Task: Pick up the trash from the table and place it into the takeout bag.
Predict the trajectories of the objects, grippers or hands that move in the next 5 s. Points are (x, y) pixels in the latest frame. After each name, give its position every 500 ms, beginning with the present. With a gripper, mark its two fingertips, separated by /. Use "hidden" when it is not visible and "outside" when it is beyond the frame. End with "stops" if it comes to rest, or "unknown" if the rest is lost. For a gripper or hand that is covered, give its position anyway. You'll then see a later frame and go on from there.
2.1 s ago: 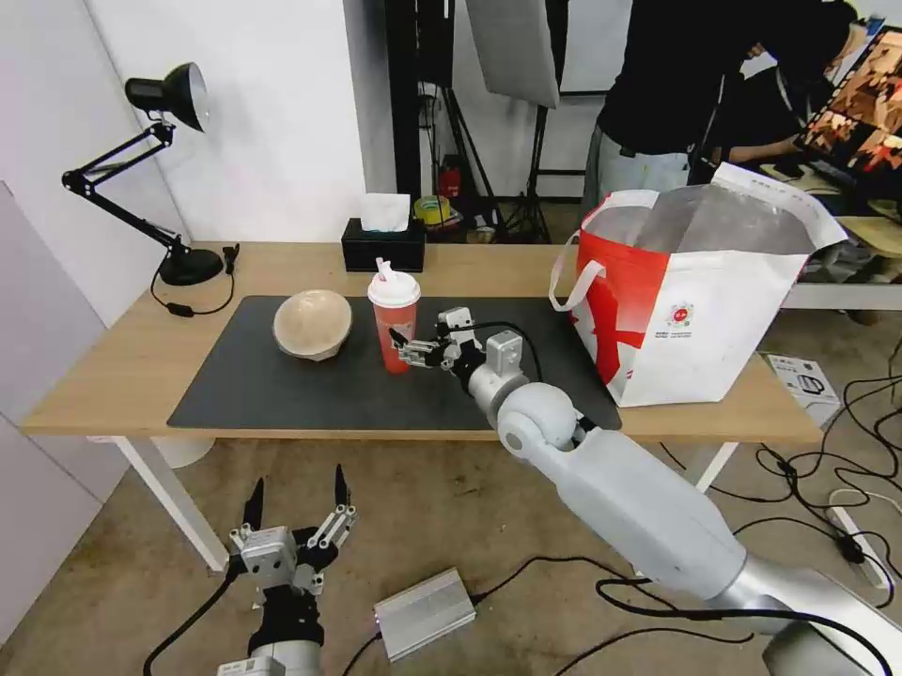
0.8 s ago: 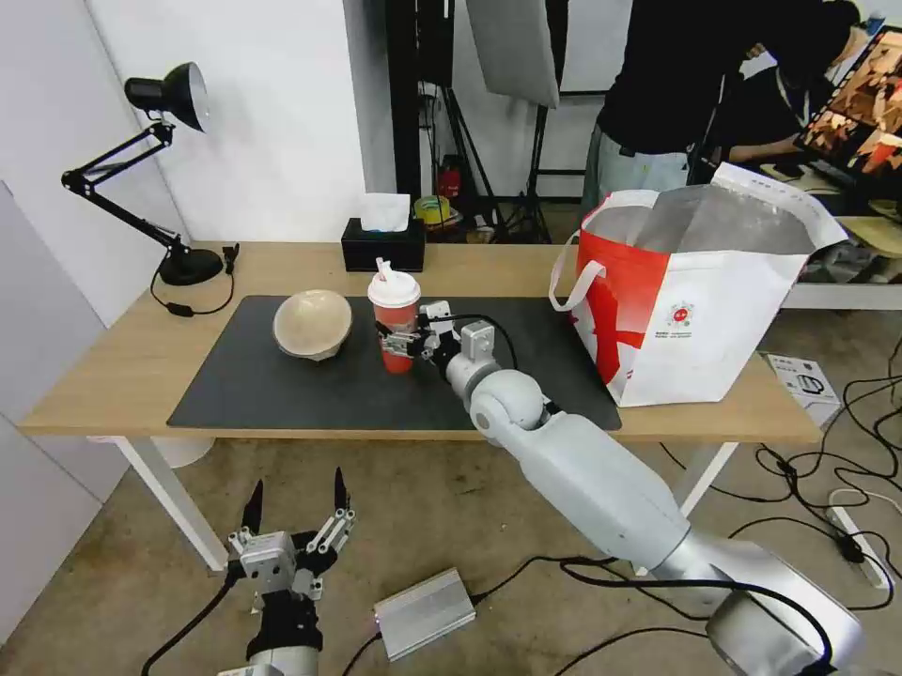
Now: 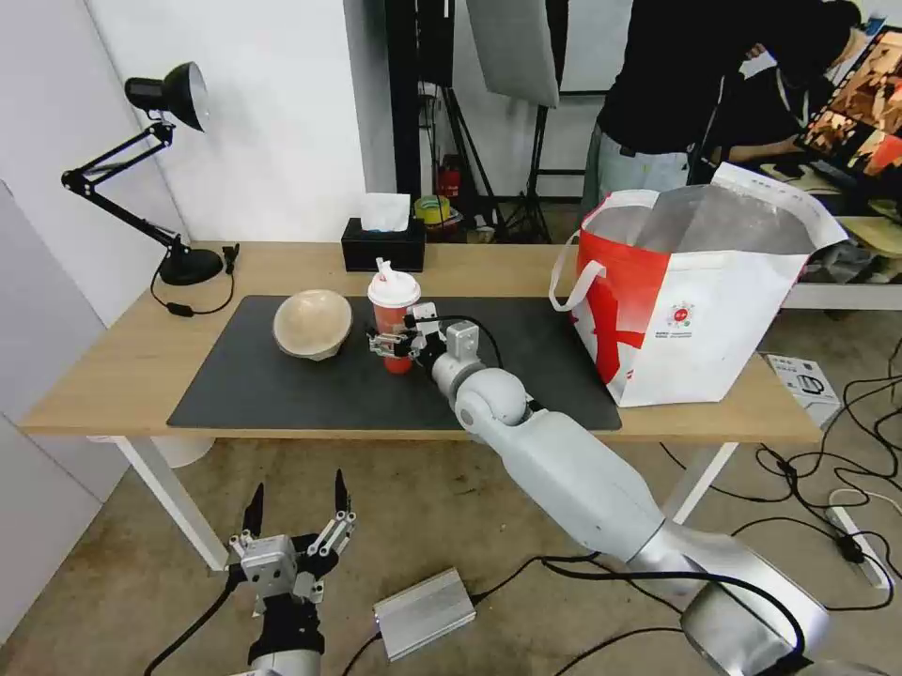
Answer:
red drink cup with white lid and straw: (396, 321) (397, 318) (390, 323) (406, 308) (424, 295) (454, 281) (488, 270) (524, 239) (561, 204) (596, 165) (625, 142)
robot's left gripper: (260, 491)/(341, 474) (262, 492)/(344, 476) (260, 492)/(341, 476) (252, 489)/(335, 472) (249, 480)/(332, 464) (251, 476)/(334, 460) (256, 475)/(338, 459) (261, 471)/(342, 455) (268, 474)/(348, 459) stops
robot's right gripper: (413, 312)/(365, 325) (406, 315)/(371, 323) (387, 321)/(377, 323) (385, 315)/(382, 315) (422, 285)/(420, 286) (443, 280)/(440, 281) (478, 267)/(475, 267) (512, 243)/(509, 243) (546, 210)/(543, 210) (576, 164)/(573, 165) (600, 142)/(597, 143)

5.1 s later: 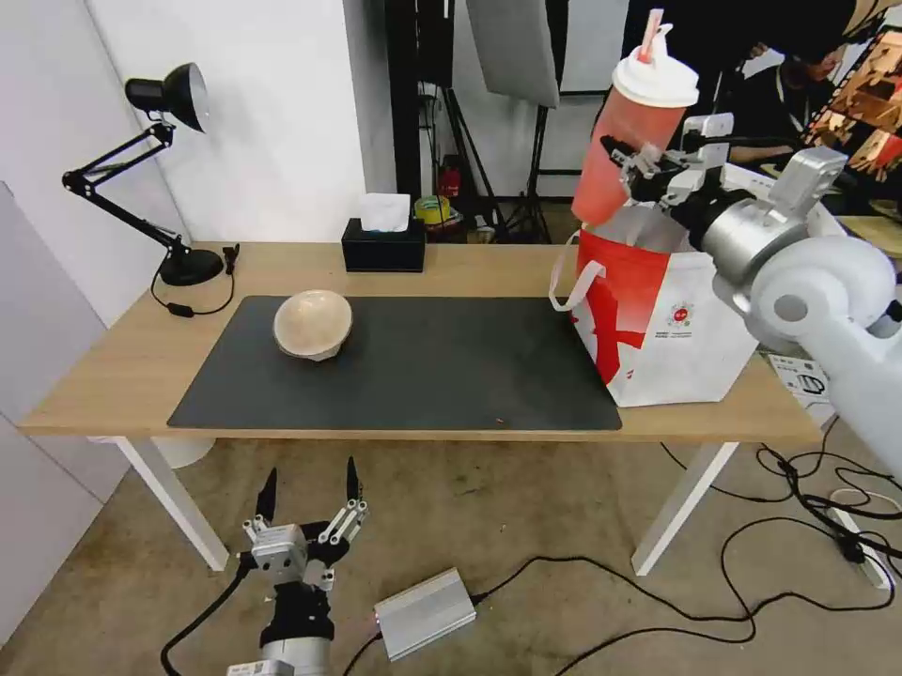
red drink cup with white lid and straw: (631, 138) (667, 134) (699, 141) (713, 167) (706, 187) (693, 193) (682, 194) (677, 197) (683, 205) hidden hidden
robot's right gripper: (608, 139)/(605, 140) (645, 138)/(642, 139) (679, 140)/(676, 141) (700, 171)/(697, 171) (691, 186)/(688, 187) (680, 193)/(677, 194) (668, 195)/(665, 196) (667, 198)/(663, 199) (675, 206)/(672, 207) (694, 210)/(670, 219) (711, 215)/(656, 236)

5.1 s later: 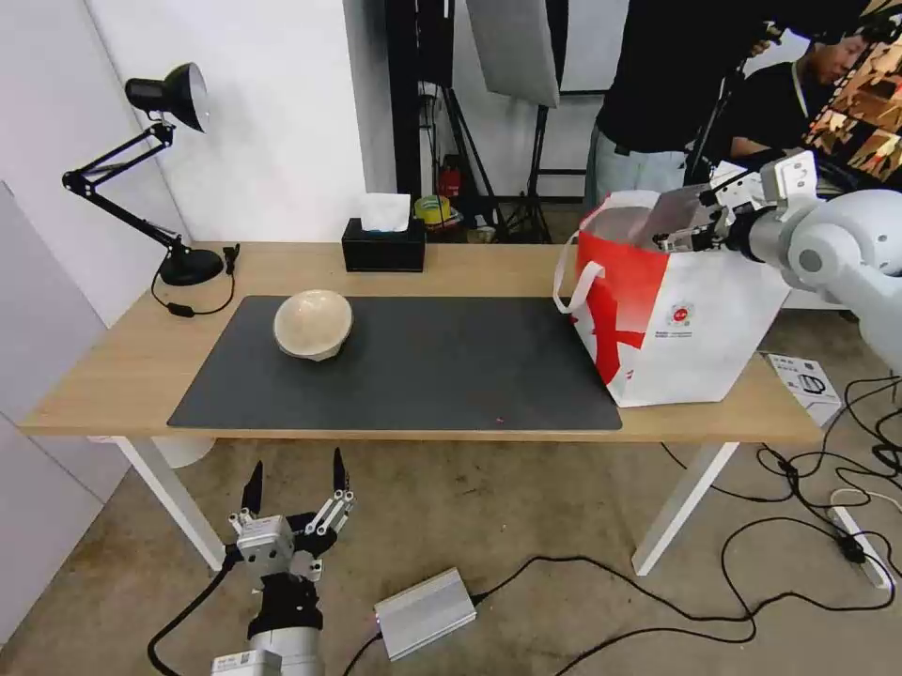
robot's left gripper: (259, 469)/(339, 453) (256, 469)/(337, 453) (255, 468)/(336, 452) (248, 463)/(331, 447) (248, 463)/(331, 447) (243, 462)/(327, 446) stops
robot's right gripper: (715, 214)/(656, 237) (718, 206)/(657, 231) (732, 196)/(667, 220) (738, 167)/(665, 187) (744, 156)/(663, 163) (753, 177)/(668, 180) (747, 211)/(661, 209) (726, 256)/(639, 259) (692, 317)/(609, 321) (665, 370)/(585, 378) (651, 420)/(574, 428)

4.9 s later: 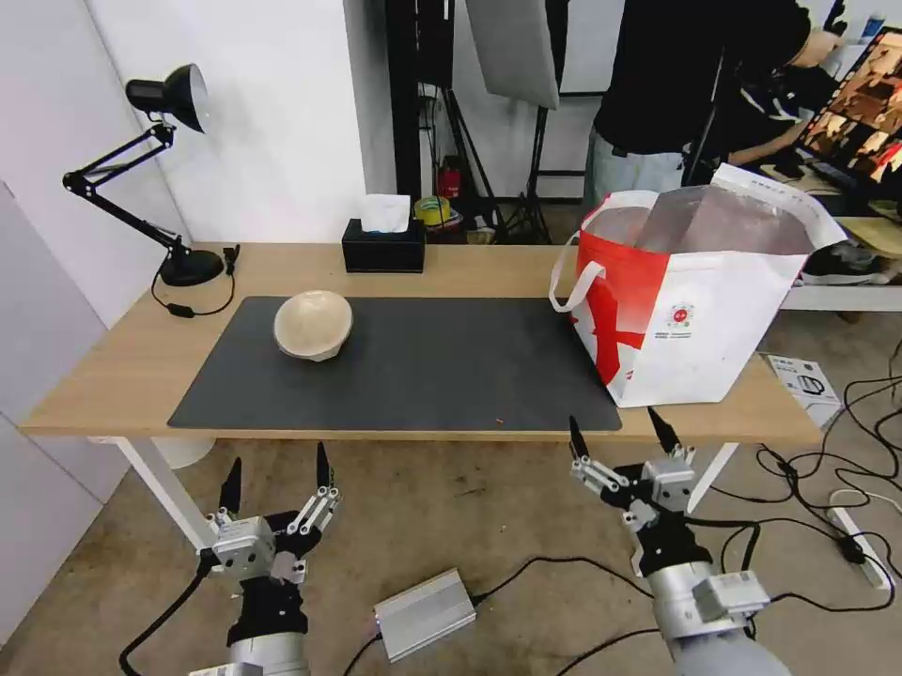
robot's left gripper: (237, 465)/(322, 447) (237, 465)/(322, 447) (236, 465)/(321, 446) (236, 461)/(321, 443) (228, 429)/(308, 408) (232, 428)/(287, 389) (239, 419)/(272, 366) (231, 397)/(265, 343) (239, 370)/(275, 317) (254, 364)/(288, 311) (257, 354)/(288, 302)
robot's right gripper: (649, 413)/(573, 422) (660, 435)/(581, 442) (660, 445)/(581, 452) stops

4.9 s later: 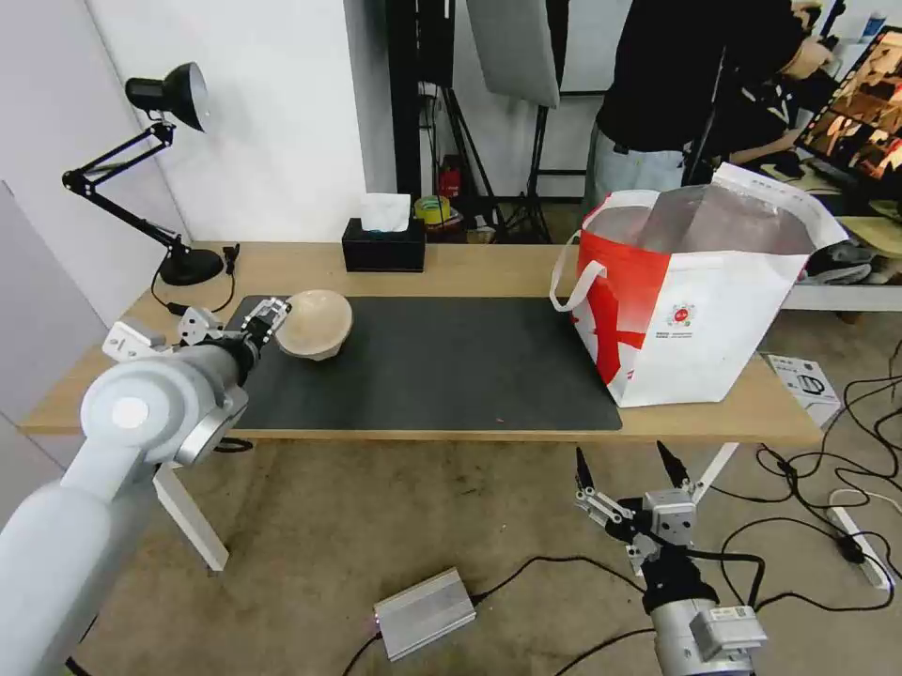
beige paper bowl: (313, 325) (313, 325) (313, 325) (313, 325) (313, 325) (313, 325) (315, 325) (318, 323) (320, 320) (317, 306) (311, 265)
robot's left gripper: (257, 356)/(289, 303) (263, 351)/(292, 299) (271, 350)/(299, 300) (276, 352)/(304, 303) (283, 355)/(310, 307) (279, 358)/(306, 310) (287, 356)/(309, 316) (299, 339)/(307, 324) (301, 336)/(302, 336) (293, 327)/(293, 327) (277, 293)/(277, 293)

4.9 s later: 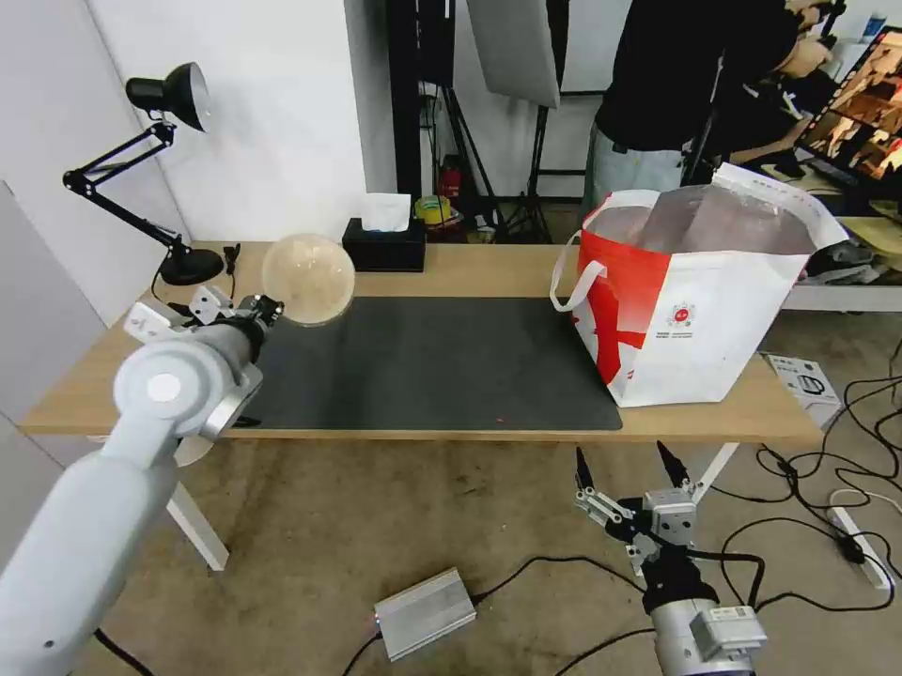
beige paper bowl: (309, 279) (320, 208) (364, 162) (413, 124) (485, 119) (557, 113) (621, 116) (669, 135) (688, 172) (686, 201) (682, 221)
robot's left gripper: (279, 302)/(279, 302) (283, 249)/(283, 249) (319, 187)/(319, 187) (363, 164)/(363, 164) (440, 152)/(441, 152) (512, 142)/(512, 142) (575, 138)/(576, 138) (616, 148)/(617, 148) (642, 183)/(642, 183) (635, 211)/(635, 211) (637, 220)/(637, 220)

